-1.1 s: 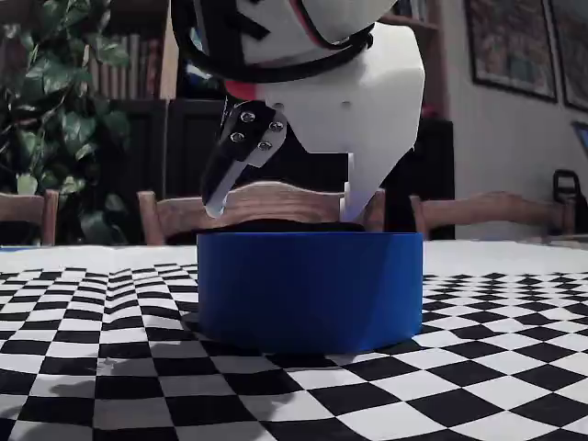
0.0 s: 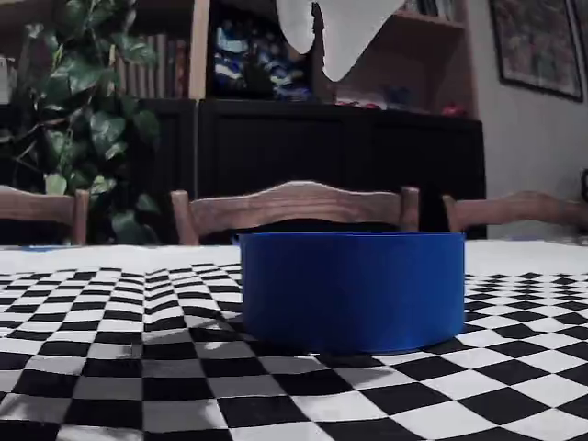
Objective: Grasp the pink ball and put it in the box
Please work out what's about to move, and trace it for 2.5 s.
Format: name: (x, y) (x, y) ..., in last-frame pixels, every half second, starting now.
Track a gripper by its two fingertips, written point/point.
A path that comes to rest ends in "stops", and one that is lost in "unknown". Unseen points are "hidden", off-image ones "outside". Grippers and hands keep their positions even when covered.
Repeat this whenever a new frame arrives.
white robot gripper: (302, 51)/(334, 79) (316, 68)/(337, 84) (330, 85)/(340, 89) (340, 127)/(343, 122) (343, 207)/(345, 198) (347, 287)/(348, 275)

